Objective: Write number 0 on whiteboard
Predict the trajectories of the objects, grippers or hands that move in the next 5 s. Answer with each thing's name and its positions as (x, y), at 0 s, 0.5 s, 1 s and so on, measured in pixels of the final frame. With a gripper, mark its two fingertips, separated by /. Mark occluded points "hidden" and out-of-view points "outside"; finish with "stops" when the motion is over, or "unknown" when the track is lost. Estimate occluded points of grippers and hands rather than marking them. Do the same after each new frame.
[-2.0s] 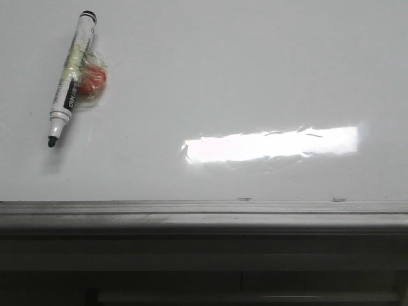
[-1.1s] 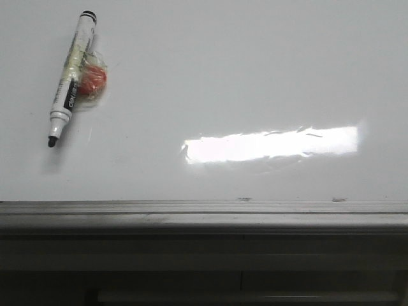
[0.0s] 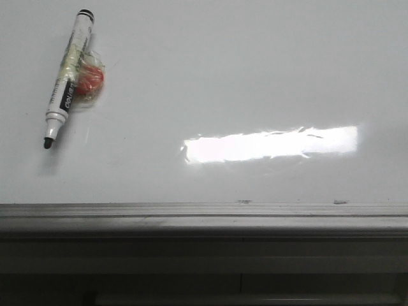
white marker with taped red magnet: (74, 76) (74, 76) (72, 90) (70, 108) (67, 125) (78, 77) (93, 13) (94, 0) (98, 0) (116, 0) (231, 0)
black gripper: outside outside outside outside (91, 128)/(60, 124) (101, 81)/(70, 74) (114, 23)/(83, 12) (115, 11)/(85, 0) (116, 8)/(89, 0) outside outside

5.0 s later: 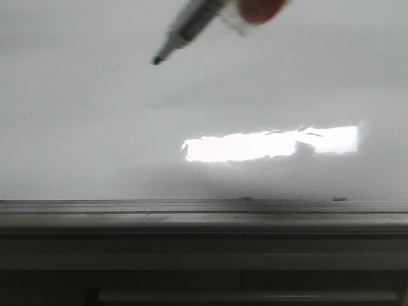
white marker with taped red magnet: (231, 0) hidden (311, 10) (269, 2) (261, 14) (277, 36) (316, 48) (316, 28) hidden hidden (143, 0)
black gripper: outside outside (339, 10)/(326, 0) outside (286, 18)/(275, 6) (305, 46)/(295, 24) (356, 61)/(343, 39) (352, 42)/(341, 21) outside outside outside

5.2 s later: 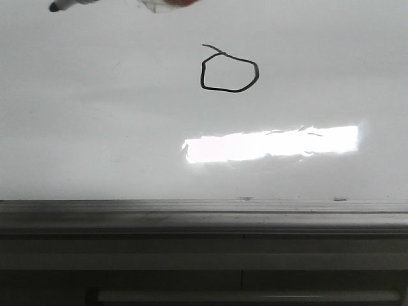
white marker with taped red magnet: (143, 0) (96, 0) (90, 0) (84, 0) (78, 0) (100, 18) (120, 35) (123, 34) (118, 45) stops
black gripper: outside outside outside outside (93, 0)/(64, 0) (113, 40)/(85, 40) (132, 77)/(104, 79) (142, 75)/(104, 80) (139, 49)/(80, 59) (86, 0)/(28, 3) outside

